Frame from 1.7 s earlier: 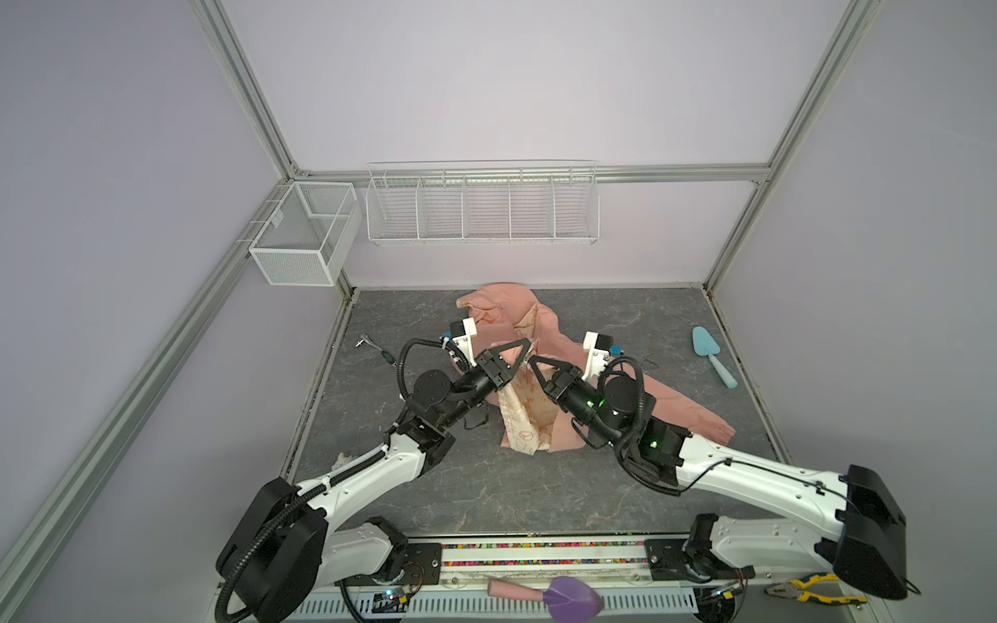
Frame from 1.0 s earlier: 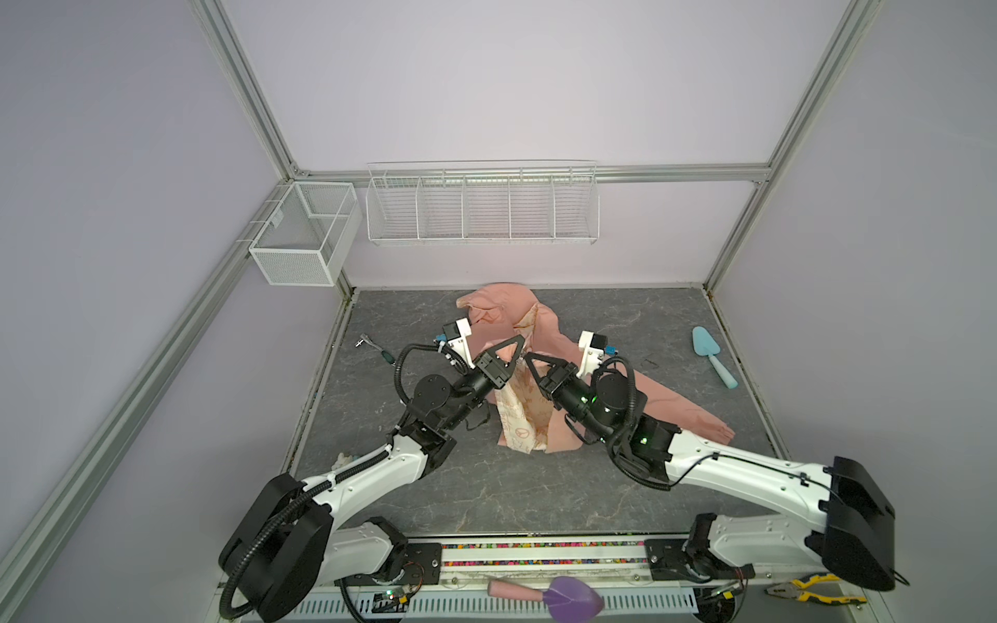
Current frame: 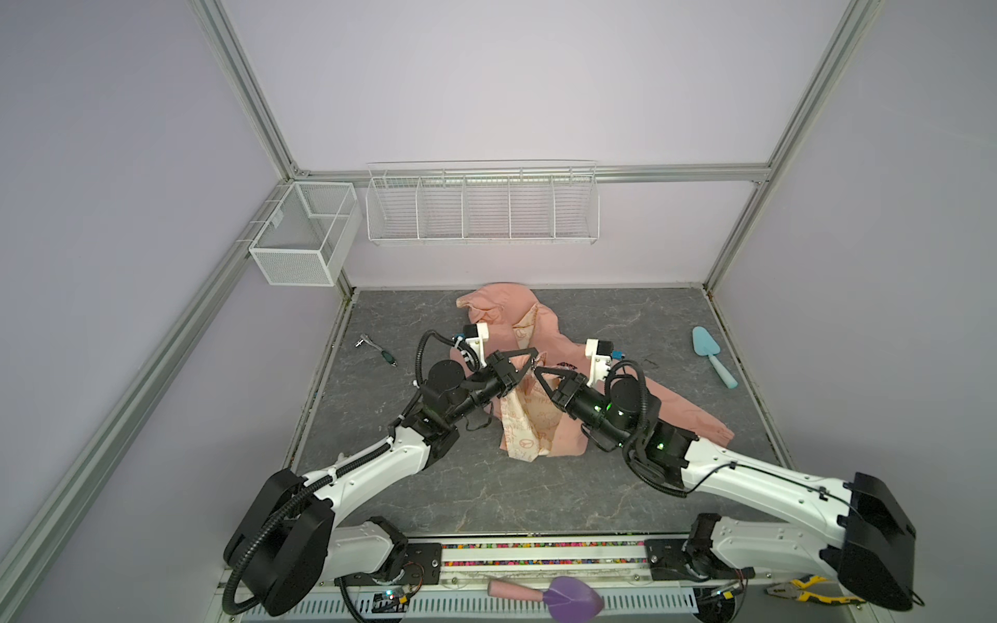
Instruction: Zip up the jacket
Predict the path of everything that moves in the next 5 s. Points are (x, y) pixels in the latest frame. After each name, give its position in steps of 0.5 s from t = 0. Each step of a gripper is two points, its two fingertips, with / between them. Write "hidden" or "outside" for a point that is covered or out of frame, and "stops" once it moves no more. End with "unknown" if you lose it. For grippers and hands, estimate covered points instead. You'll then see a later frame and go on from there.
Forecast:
robot's left gripper: (534, 352)/(535, 351) (539, 352)/(539, 351) (538, 353)/(538, 351) (535, 352)/(535, 350) (526, 350)/(526, 348) (522, 352)/(522, 350) (526, 359)/(526, 357) (527, 360)/(532, 347) (528, 371)/(533, 357) (532, 363)/(533, 360) (527, 362)/(528, 360)

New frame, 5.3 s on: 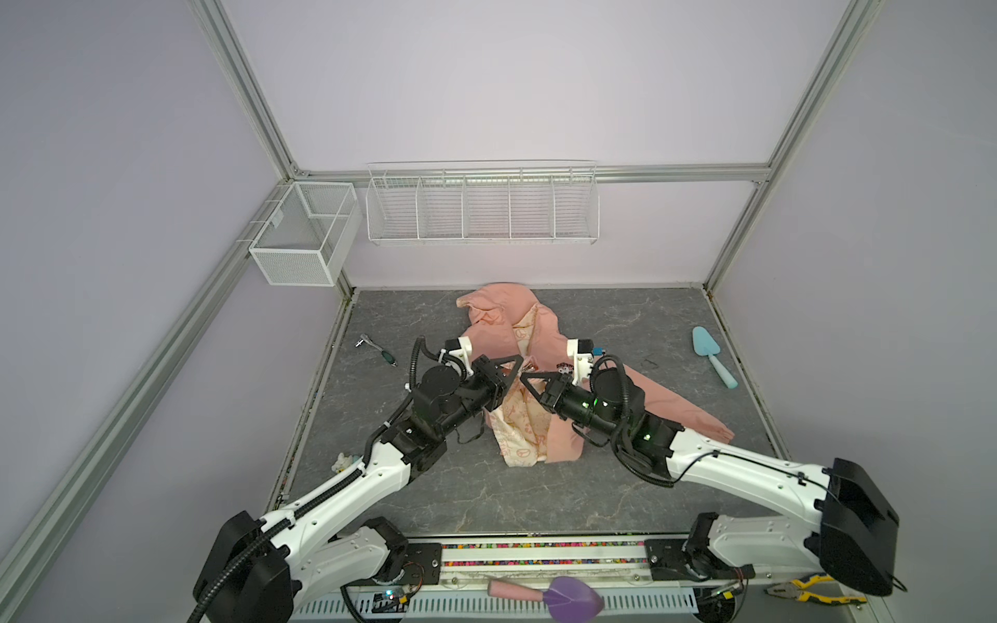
robot's left gripper: (521, 361)/(522, 359) (514, 351)/(515, 349) (516, 361)/(516, 360) (521, 367)/(522, 365) (520, 372)/(521, 371) (525, 377)/(526, 376) (526, 377)/(526, 375) (526, 375)/(527, 374) (525, 377)/(527, 372) (512, 394)/(520, 381) (517, 404)/(530, 396)
robot's right gripper: (520, 377)/(520, 377) (512, 367)/(512, 368) (515, 379)/(516, 379) (517, 413)/(526, 415) (548, 389)/(563, 386) (528, 390)/(540, 387) (526, 382)/(534, 381) stops

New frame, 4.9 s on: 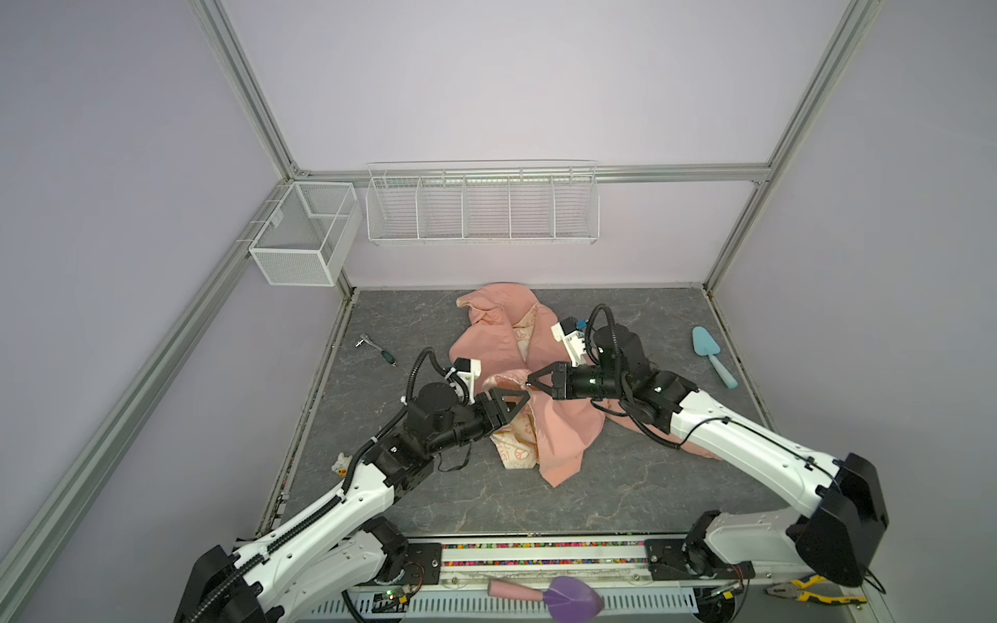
robot's left gripper: (515, 405)/(527, 395) (523, 398)/(533, 393) (524, 396)/(525, 396) (518, 396)/(519, 396) (510, 397)/(521, 391) (514, 398)/(524, 391) (518, 395)/(519, 394) (511, 396)/(512, 395) (494, 388)/(495, 387) (460, 362)/(462, 361) (465, 361)/(467, 360)
robot's right gripper: (528, 379)/(529, 379) (528, 377)/(528, 377) (529, 377)/(530, 377) (531, 377)/(532, 377) (529, 382)/(530, 382) (526, 385)/(527, 385) (528, 385)/(529, 385) (538, 380)/(539, 380) (567, 363)/(590, 365) (638, 397)/(661, 404) (625, 427)/(646, 435)

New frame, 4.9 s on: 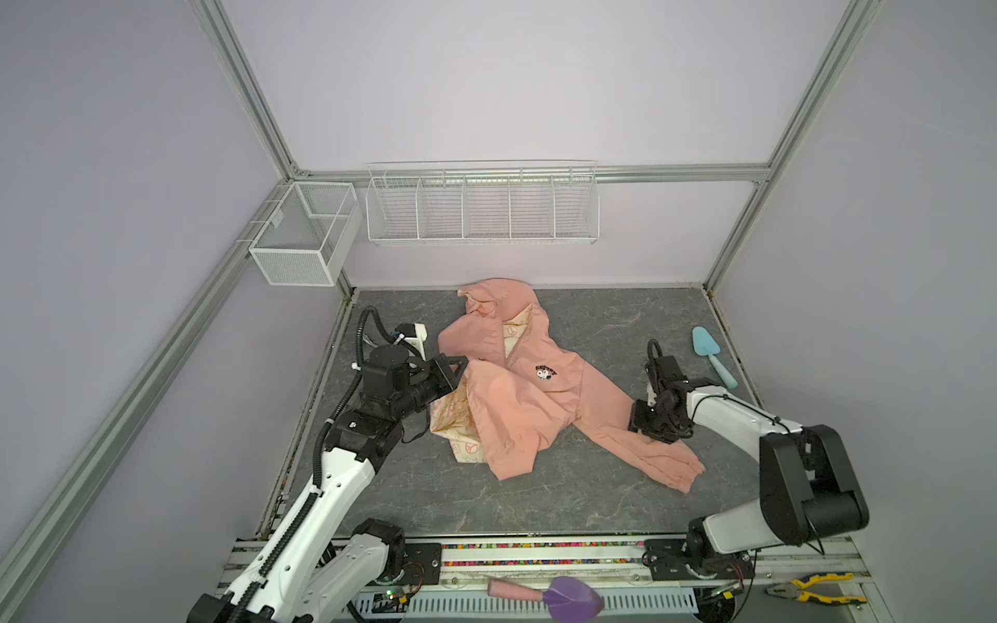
pink hooded jacket: (539, 391) (518, 386) (498, 382) (481, 378) (482, 379) (484, 381) (491, 381) (521, 378) (542, 383) (553, 386) (553, 386)
robot's left gripper: (463, 361)/(465, 360) (468, 356)/(469, 355) (476, 345)/(478, 344) (474, 345)/(475, 344) (460, 388)/(461, 387) (455, 410)/(456, 408) (454, 413)/(456, 412) (457, 412)/(459, 411) (451, 370)/(453, 369) (459, 367)/(461, 366) (462, 370)/(464, 369)
robot's right gripper: (630, 427)/(650, 434) (584, 412)/(599, 419) (520, 399)/(531, 407) (493, 401)/(509, 409) (546, 350)/(568, 359) (513, 333)/(531, 343) (511, 324)/(511, 325) (587, 320)/(587, 321) (615, 344)/(619, 349) (585, 403)/(602, 409) (565, 497)/(586, 496)

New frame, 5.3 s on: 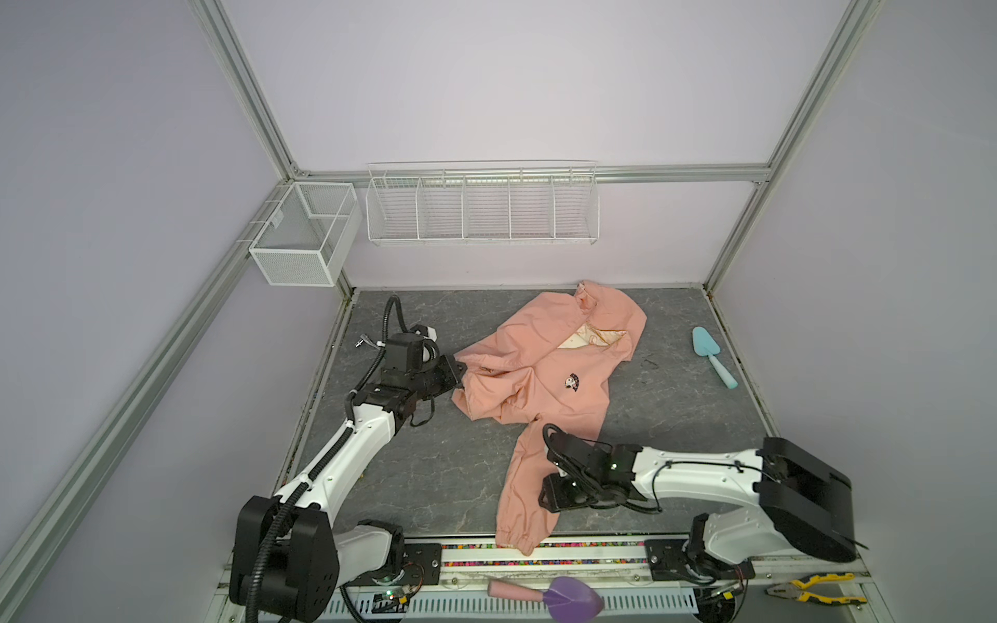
pink hooded jacket: (553, 386) (543, 383) (536, 383) stops
robot's left gripper: (463, 368)/(465, 367) (463, 370)/(464, 368) (460, 371)/(462, 370) (458, 385)/(459, 384) (457, 388)/(459, 387) (455, 389)/(457, 388) (436, 381)/(438, 379) (436, 384)/(438, 383) stops
robot's right gripper: (540, 502)/(556, 499) (469, 447)/(482, 448) (515, 416)/(534, 415) (579, 354)/(598, 362) (583, 330)/(596, 340) (583, 312)/(585, 314) (588, 294)/(588, 295) (597, 312)/(607, 320) (597, 325)/(611, 331) (589, 358)/(605, 362) (593, 362)/(595, 363)

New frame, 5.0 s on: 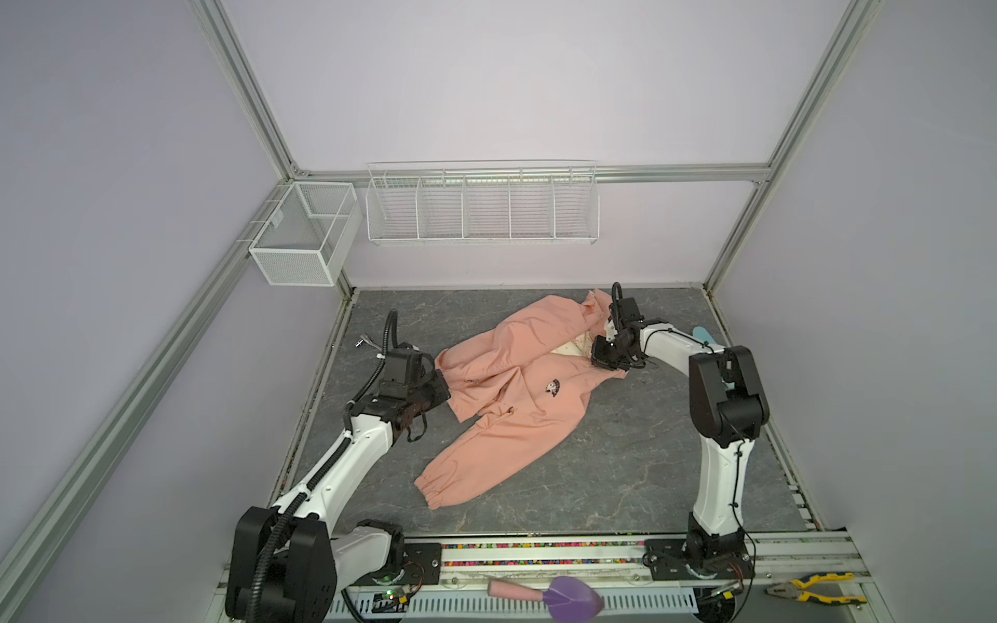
robot's right gripper: (593, 362)/(595, 363) (591, 351)/(605, 356) (594, 362)/(604, 365) (600, 352)/(601, 352) (626, 334)/(627, 335) (583, 341)/(597, 346) (568, 343)/(584, 343) (565, 351)/(578, 350) (570, 357)/(578, 355) (566, 359)/(576, 357) (570, 367)/(585, 363)

